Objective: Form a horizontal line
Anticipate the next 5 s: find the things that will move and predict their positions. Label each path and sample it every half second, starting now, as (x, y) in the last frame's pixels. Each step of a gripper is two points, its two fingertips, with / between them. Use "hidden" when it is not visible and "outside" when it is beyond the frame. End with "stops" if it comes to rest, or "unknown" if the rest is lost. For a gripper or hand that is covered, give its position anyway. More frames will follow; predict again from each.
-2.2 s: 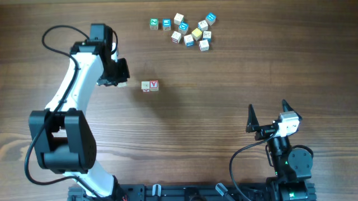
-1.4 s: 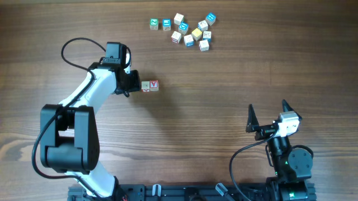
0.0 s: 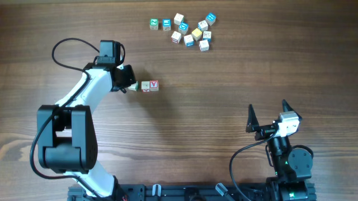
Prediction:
robot's left gripper: (127, 81)/(127, 81) (128, 83)/(129, 83) (131, 84)/(131, 84) (132, 84)/(132, 84) (114, 74)/(114, 74) (82, 85)/(104, 72) stops
robot's right gripper: (250, 105)/(281, 100) (250, 105)/(281, 100) (250, 105)/(281, 100) (251, 105)/(281, 100) (251, 105)/(281, 100) (251, 105)/(281, 100) (251, 105)/(281, 100) (249, 106)/(278, 101) (250, 126)/(264, 107) (259, 120)/(249, 105) (233, 125)/(239, 105)

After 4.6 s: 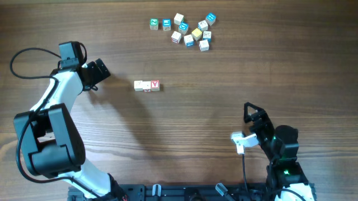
robot's right gripper: (255, 119)/(247, 104) (230, 125)/(242, 103) (217, 131)/(234, 106) (241, 70)/(267, 66) outside (228, 5)/(252, 9) (234, 21)/(234, 21) (197, 47)/(216, 42) (201, 41)/(211, 38) (200, 45)/(209, 42) (199, 43)/(205, 41)

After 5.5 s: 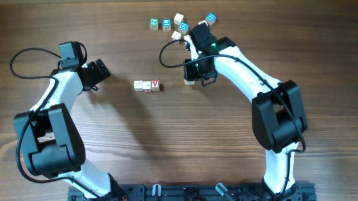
white letter block: (189, 79) (180, 85) (175, 85) hidden hidden (170, 83) (167, 84) (166, 85) stops
robot's right gripper: (187, 78)/(193, 77) (179, 91)/(185, 91) (169, 81)/(175, 81) (168, 81)/(175, 81) (165, 81)/(175, 81) (182, 68)/(185, 69) (176, 79)/(176, 79) (174, 79)/(175, 79) (175, 77)/(175, 77) (170, 79)/(171, 79) (172, 82)/(173, 83)

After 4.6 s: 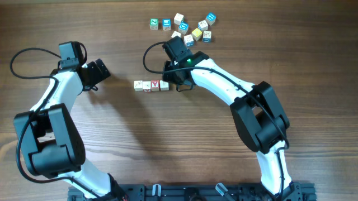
robot's right gripper: (170, 77)/(171, 77) (172, 83)/(172, 83) (170, 83)/(171, 83) (170, 83)/(170, 83) (173, 85)/(173, 85) (185, 18)/(185, 18) (185, 22)/(208, 19) (193, 43)/(213, 40) (192, 41)/(207, 39) (182, 47)/(197, 43) (185, 45)/(193, 42)

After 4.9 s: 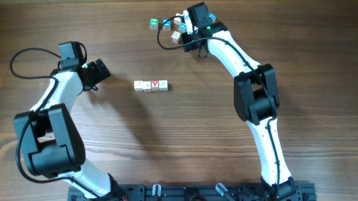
letter block with blue and yellow faces: hidden hidden (189, 66) hidden hidden (178, 84) (178, 84) (176, 85) (173, 86) stops
robot's right gripper: (184, 43)/(193, 40) (188, 38)/(194, 36) (179, 78)/(186, 78) (177, 79)/(184, 78) (178, 81)/(185, 81) (175, 81)/(185, 81) (189, 70)/(191, 70) (179, 83)/(179, 83) (183, 87)/(183, 87) (178, 87)/(178, 87) (180, 89)/(181, 89)

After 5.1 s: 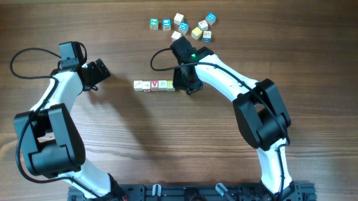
robot's left gripper: (83, 85)/(104, 73) (83, 85)/(104, 73) (83, 85)/(104, 73) (81, 79)/(103, 67) (112, 34)/(132, 24) (138, 64)/(138, 64) (139, 76)/(139, 76) (140, 79)/(140, 79) (140, 80)/(140, 80) (142, 79)/(142, 79) (141, 72)/(141, 72)
robot's right gripper: (183, 86)/(183, 86) (208, 66)/(232, 68) (209, 53)/(233, 57) stops

